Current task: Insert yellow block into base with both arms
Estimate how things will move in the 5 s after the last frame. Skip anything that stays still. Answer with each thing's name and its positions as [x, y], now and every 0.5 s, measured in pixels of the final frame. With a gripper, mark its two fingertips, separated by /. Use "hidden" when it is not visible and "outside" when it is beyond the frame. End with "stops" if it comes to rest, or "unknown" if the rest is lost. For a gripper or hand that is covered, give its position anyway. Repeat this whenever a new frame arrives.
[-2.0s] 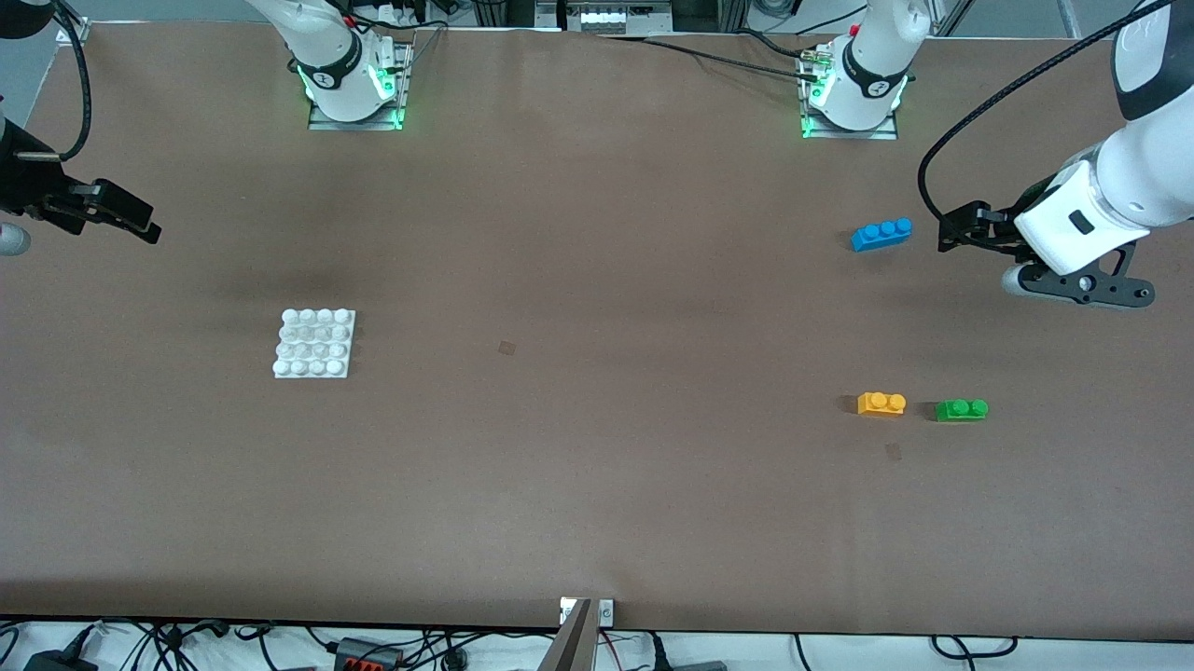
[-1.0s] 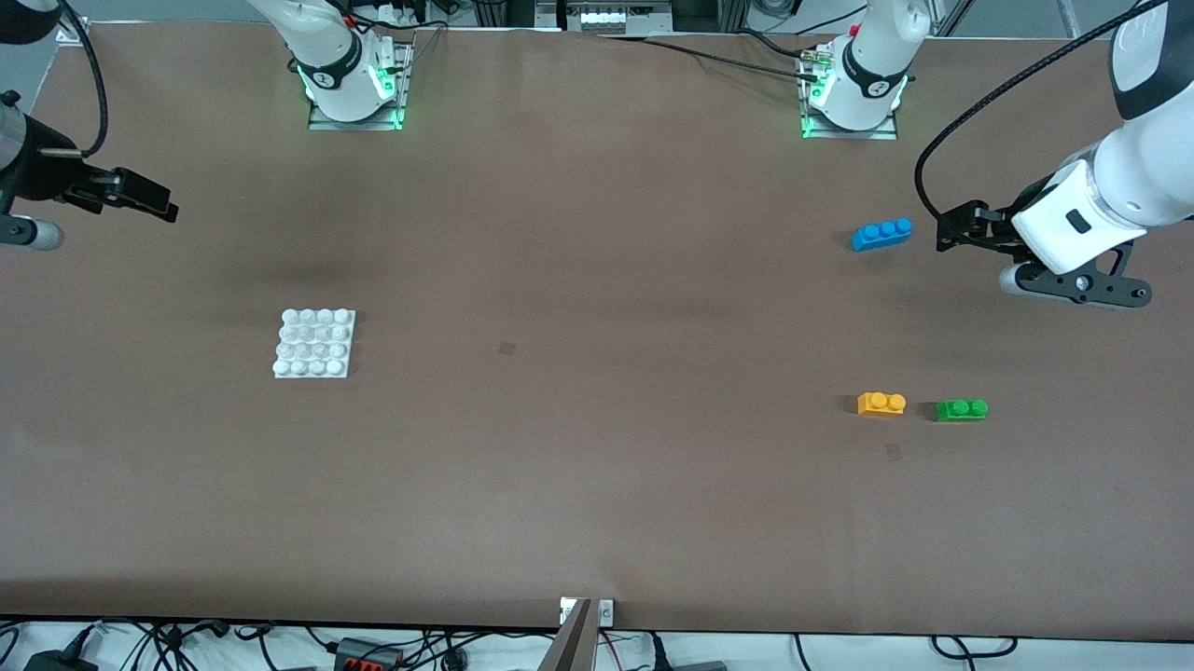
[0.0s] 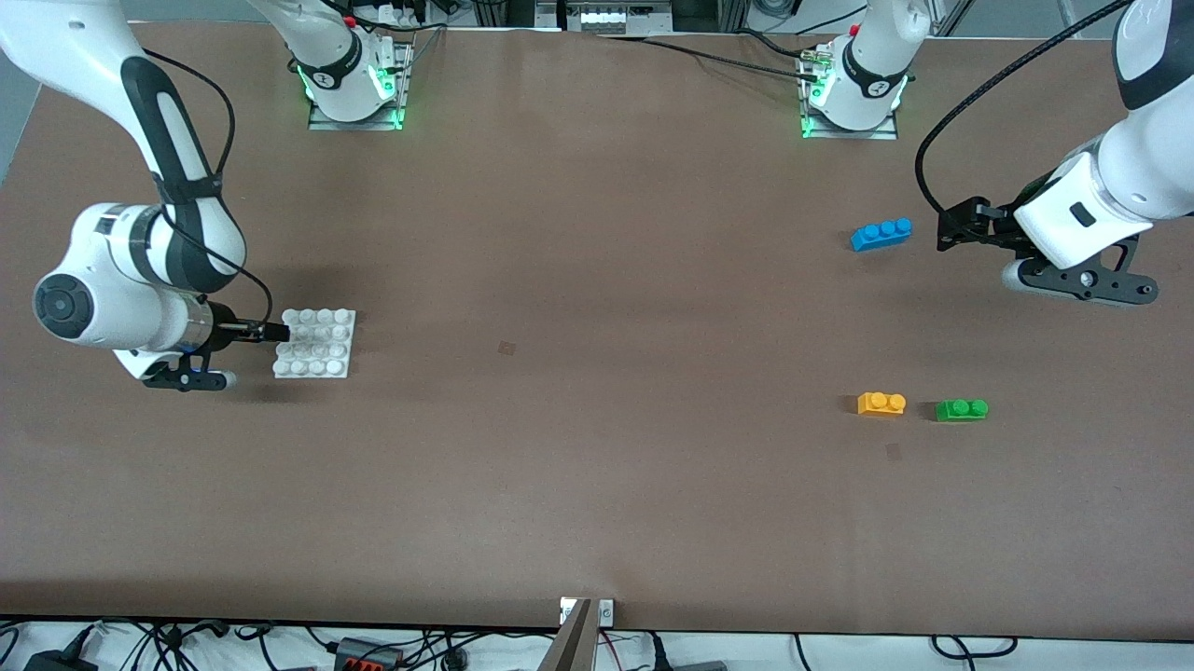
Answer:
white studded base plate: [313, 343] [313, 343] [315, 344] [347, 345] [437, 347] [507, 348] [558, 347] [609, 347] stops
robot's left gripper: [941, 244]/[1012, 256] [940, 247]/[1011, 259] [889, 319]/[950, 330] [855, 377]/[909, 388] [861, 393]/[913, 405] [866, 404]/[916, 417] [863, 403]/[912, 416] [864, 403]/[913, 415] [864, 403]/[913, 414] stops
robot's right gripper: [235, 332]/[283, 335] [262, 333]/[304, 336] [278, 336]/[300, 338] [303, 338]/[325, 338] [396, 341]/[418, 341] [503, 339]/[523, 339] [555, 340]/[576, 339] [583, 339]/[604, 336] [581, 337]/[607, 332] [420, 318]/[482, 309] [152, 270]/[225, 261]

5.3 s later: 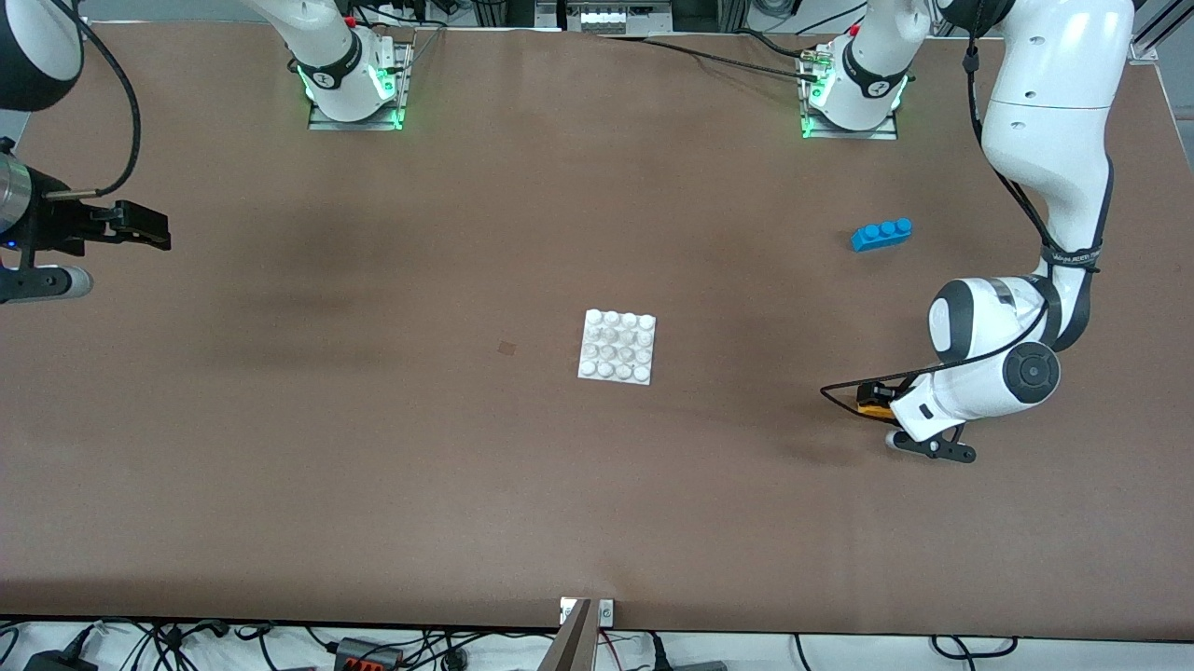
yellow block: [881, 403] [881, 403] [881, 403] [879, 403] [876, 397] [862, 380] [825, 362] [757, 347] [703, 340] [658, 335] [626, 330]
robot's left gripper: [861, 402]/[903, 411] [860, 400]/[900, 409] [861, 400]/[899, 408] [862, 399]/[896, 406] [860, 391]/[894, 398] [846, 374]/[878, 382] [810, 355]/[842, 364] [735, 338]/[769, 344] [658, 331]/[693, 332] [614, 325]/[649, 326] [611, 333]/[646, 335]
robot's right gripper: [86, 248]/[165, 243] [96, 237]/[168, 232] [63, 200]/[137, 197] [46, 200]/[123, 197] [29, 197]/[107, 196] [27, 197]/[106, 195] [26, 196]/[105, 195] [24, 196]/[103, 195] [18, 195]/[96, 195] [16, 194]/[94, 194] [8, 193]/[88, 193]

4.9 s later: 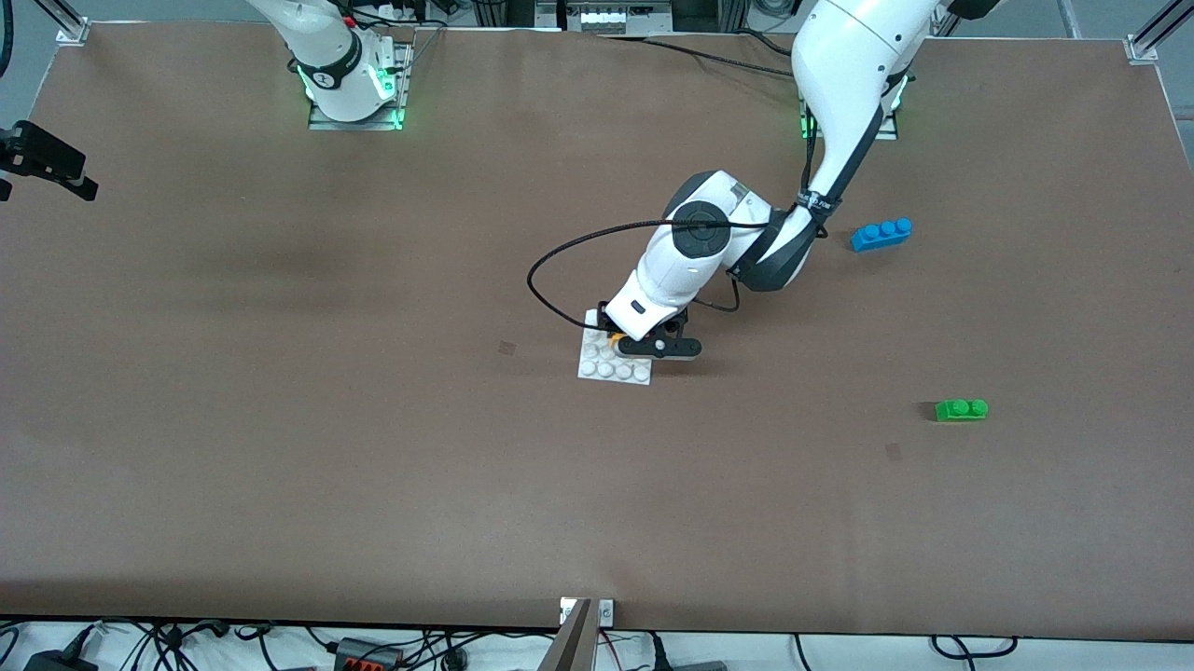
robot's left gripper: [610, 332]/[645, 334] [606, 327]/[641, 330] [603, 323]/[638, 327] [604, 324]/[638, 328] [608, 327]/[642, 332] [608, 328]/[642, 332] [615, 326]/[649, 330] [610, 327]/[658, 331] [631, 339]/[682, 343] [691, 339]/[747, 345] [770, 302]/[831, 310]

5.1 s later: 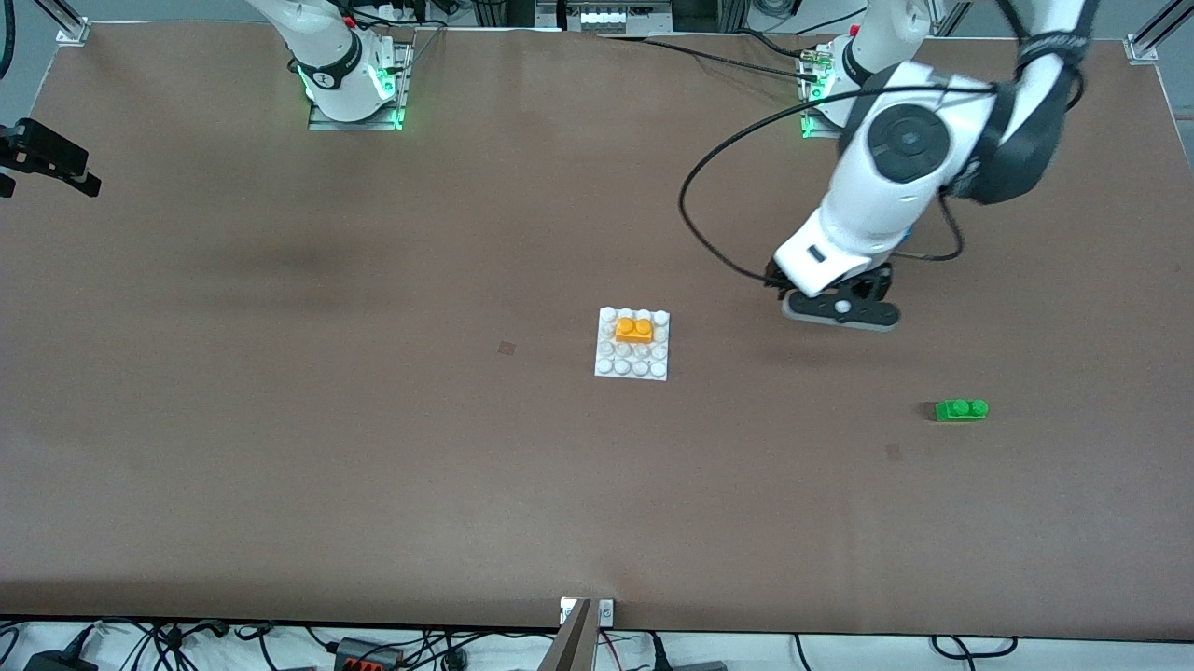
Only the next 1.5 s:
robot's left gripper: [782, 295]/[844, 303] [872, 240]/[939, 249] [877, 206]/[946, 218] [881, 204]/[949, 218]
robot's right gripper: [15, 190]/[94, 189] [22, 195]/[100, 194] [22, 209]/[100, 209] [23, 214]/[101, 212]

